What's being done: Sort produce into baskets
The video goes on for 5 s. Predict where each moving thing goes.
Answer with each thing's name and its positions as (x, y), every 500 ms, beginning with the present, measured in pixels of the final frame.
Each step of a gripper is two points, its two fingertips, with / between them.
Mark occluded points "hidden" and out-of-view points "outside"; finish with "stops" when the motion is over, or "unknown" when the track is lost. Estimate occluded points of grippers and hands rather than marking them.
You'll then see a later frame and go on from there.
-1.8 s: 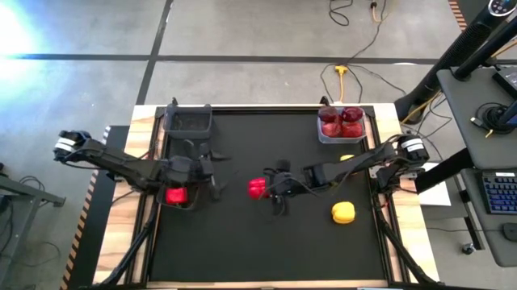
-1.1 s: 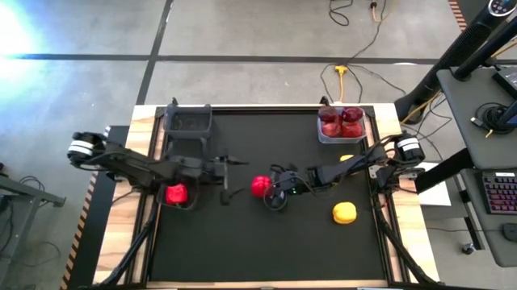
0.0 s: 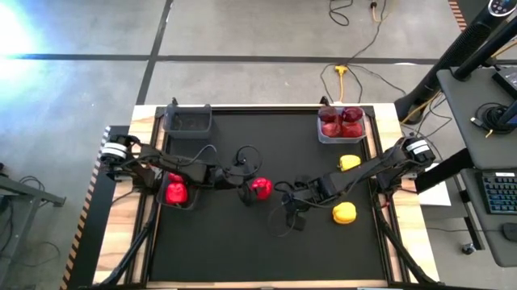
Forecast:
red bell pepper: (261, 188) (247, 189) (234, 189) (221, 189) (191, 190) (182, 185) (182, 185) (180, 189) (179, 193) (178, 196) hidden
gray plastic basket: (181, 184) (181, 184) (181, 184) (181, 184) (182, 183) (177, 182) (175, 183) (174, 186) (173, 189) stops
left gripper: (259, 191)/(258, 176) (246, 193)/(246, 177) (232, 194)/(233, 178) (218, 196)/(221, 180) (190, 199)/(196, 183) (181, 194)/(190, 179) (180, 194)/(190, 179) (178, 197)/(188, 182) (175, 200)/(186, 186) (173, 203)/(185, 188) (172, 204)/(186, 187)

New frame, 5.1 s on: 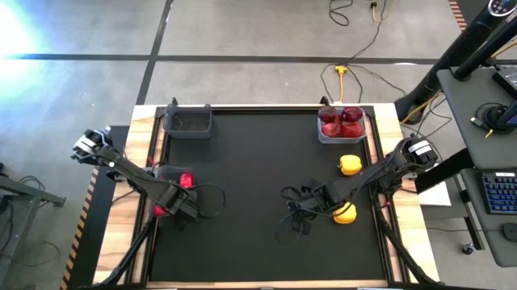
yellow bell pepper: (344, 213) (344, 213) (344, 213) (344, 213) hidden hidden (351, 212) (323, 190) (288, 163) stops
left gripper: (171, 205)/(187, 187) (173, 203)/(187, 180) (177, 201)/(190, 176) (182, 199)/(193, 171) (214, 196)/(224, 171) (231, 201)/(240, 176) (232, 201)/(241, 177) (236, 198)/(244, 175) (241, 195)/(247, 172) (260, 185)/(266, 163) (278, 176)/(285, 155)
right gripper: (299, 217)/(292, 193) (305, 222)/(297, 198) (306, 220)/(298, 196) (308, 219)/(299, 194) (333, 222)/(324, 198) (347, 223)/(339, 202) (351, 221)/(345, 203) (324, 198)/(320, 181) (289, 171)/(288, 154) (291, 173)/(291, 151) (302, 182)/(304, 158)

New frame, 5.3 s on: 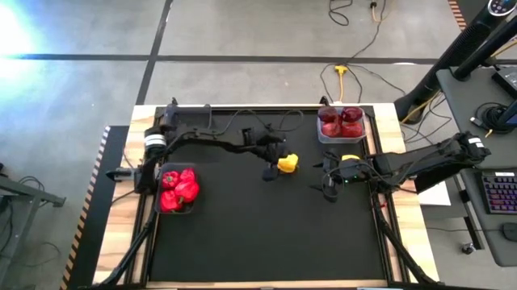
yellow bell pepper: (287, 163) (285, 165) (274, 165) (219, 124) (198, 118) (200, 121) (201, 122) (201, 122) (201, 122) (201, 122) hidden
yellow bell pepper: (350, 164) (350, 164) (350, 164) (350, 164) (350, 164) hidden (350, 164) (349, 165) (346, 165) (279, 143) (265, 157)
left gripper: (283, 171)/(292, 152) (281, 172)/(288, 157) (271, 171)/(277, 157) (222, 131)/(217, 117) (203, 125)/(196, 111) (207, 123)/(196, 111) (226, 113)/(212, 100) (246, 105)/(237, 89) (244, 105)/(235, 88) (228, 135)/(227, 110) (237, 126)/(235, 105)
right gripper: (309, 186)/(312, 166) (307, 183)/(312, 164) (308, 182)/(312, 162) (311, 179)/(313, 159) (317, 177)/(317, 156) (335, 177)/(334, 154) (347, 175)/(347, 154) (348, 173)/(347, 156) (345, 173)/(343, 156) (281, 151)/(280, 135) (269, 166)/(268, 147)

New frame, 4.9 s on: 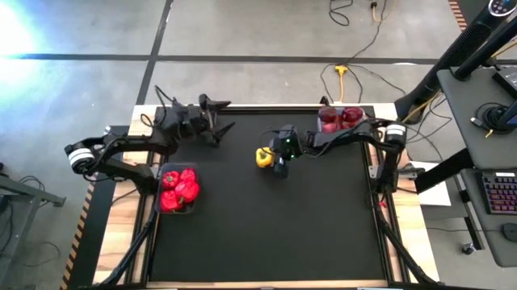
yellow bell pepper: (265, 157) (266, 158) (266, 158) (266, 158) (259, 150) (218, 118) (187, 118) stops
left gripper: (235, 122)/(232, 102) (245, 141)/(246, 118) (257, 153)/(259, 133) (265, 165)/(268, 146) (257, 159)/(258, 141) (220, 126)/(214, 111) (191, 125)/(183, 113) (194, 124)/(179, 114) (198, 135)/(185, 120) (201, 148)/(193, 128) (205, 162)/(201, 135)
right gripper: (267, 165)/(267, 148) (275, 168)/(273, 143) (284, 177)/(283, 154) (288, 184)/(288, 162) (288, 184)/(289, 162) (293, 190)/(292, 168) (294, 194)/(291, 172) (299, 194)/(296, 172) (301, 186)/(298, 164) (301, 175)/(300, 153) (301, 165)/(302, 143)

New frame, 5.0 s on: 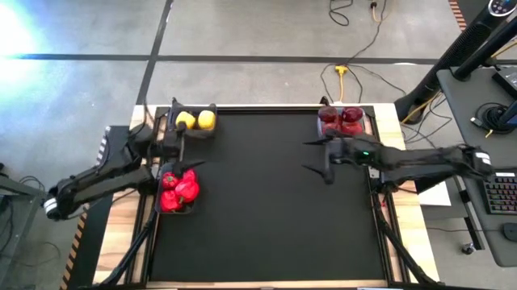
left gripper: (205, 162)/(201, 135) (201, 176)/(200, 151) (200, 184)/(203, 160) (200, 188)/(207, 164) stops
right gripper: (301, 165)/(302, 143) (323, 171)/(323, 160) (329, 172)/(329, 167) stops

